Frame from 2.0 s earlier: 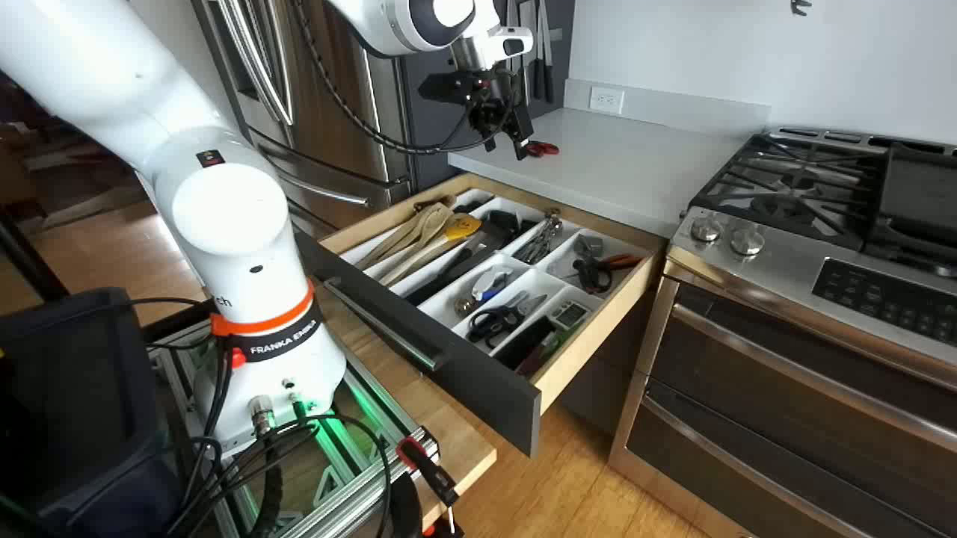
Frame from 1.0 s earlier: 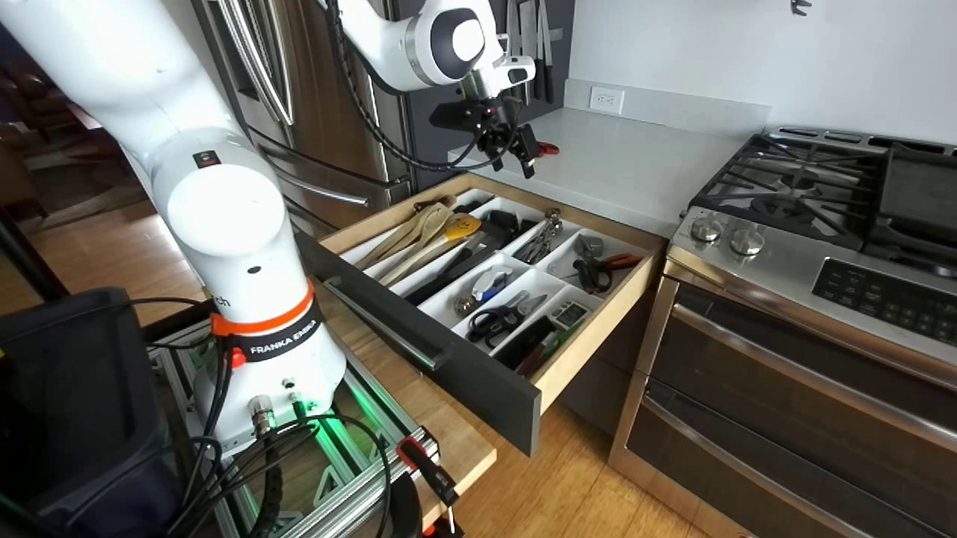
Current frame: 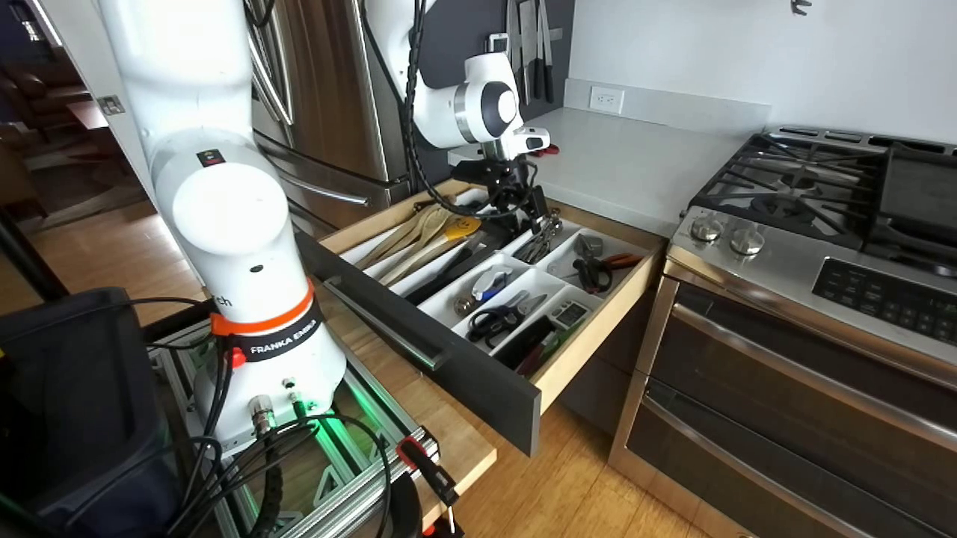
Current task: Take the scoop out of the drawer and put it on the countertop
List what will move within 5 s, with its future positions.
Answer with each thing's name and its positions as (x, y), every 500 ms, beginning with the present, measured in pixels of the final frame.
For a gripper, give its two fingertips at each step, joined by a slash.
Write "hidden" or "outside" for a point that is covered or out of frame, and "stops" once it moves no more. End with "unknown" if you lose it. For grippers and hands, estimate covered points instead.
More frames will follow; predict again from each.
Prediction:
gripper: (536, 232)/(509, 225) (531, 231)/(504, 223) (535, 236)/(518, 230) (530, 244)/(525, 241) (535, 244)/(528, 242) (536, 245)/(531, 243) (536, 246)/(534, 246) (540, 243)/(537, 242) (547, 235)/(544, 234) (539, 237)/(537, 236) (536, 241)/(534, 240)

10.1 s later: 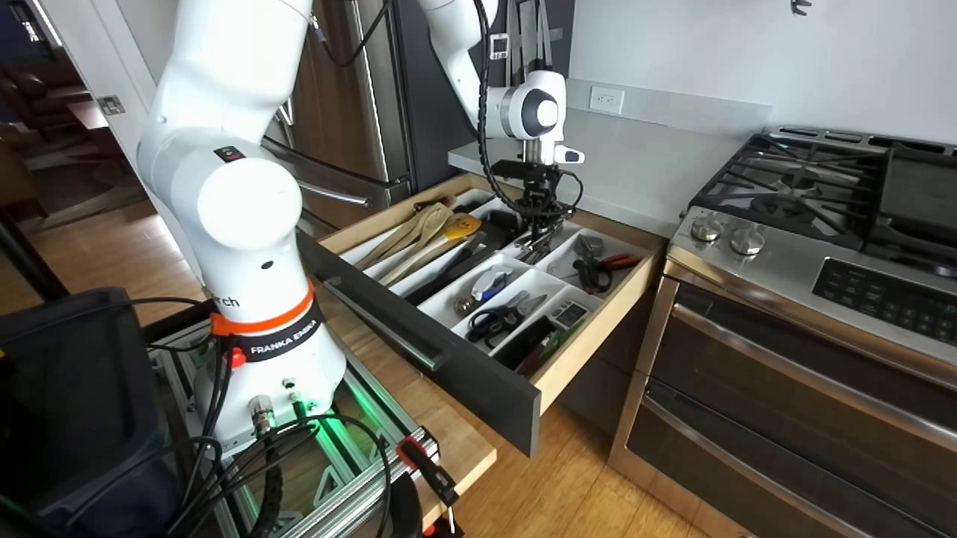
metal scoop: (540, 230) (535, 229) (529, 227) (520, 200) (525, 162) (547, 139) (565, 148) (585, 157) (594, 162) (598, 153) (601, 141)
gripper: (539, 242)/(537, 242) (534, 243)/(533, 243) (524, 239)/(522, 238) (512, 219)/(510, 218) (520, 176)/(518, 175) (543, 153)/(541, 152) (560, 159)/(558, 159) (576, 168)/(575, 167) (584, 175)/(581, 174) (588, 169)/(580, 164) (595, 144)/(587, 140)

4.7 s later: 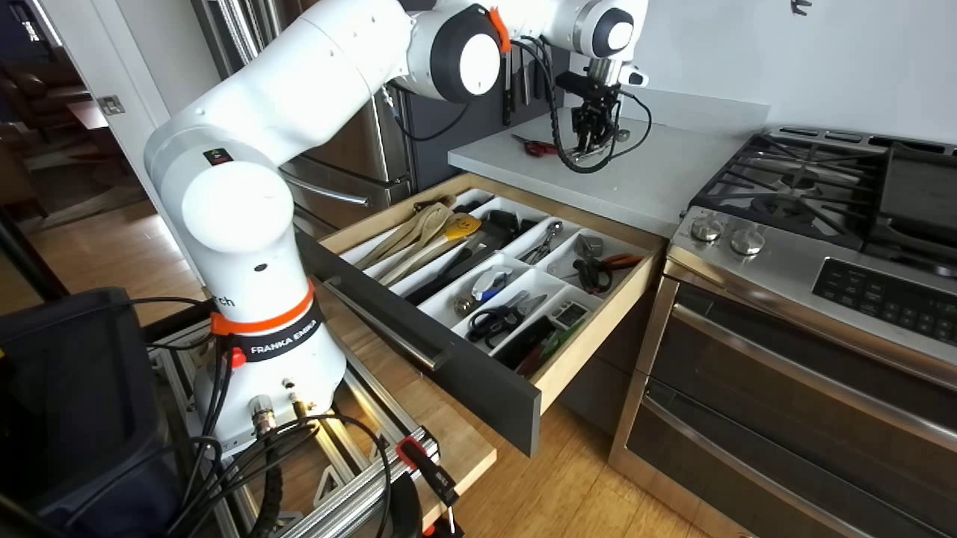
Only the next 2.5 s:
gripper: (590, 157)/(582, 153) (594, 147)/(586, 143) (585, 162)/(578, 157) (580, 165)/(580, 164) (584, 141)/(584, 141) (594, 122)/(578, 118)

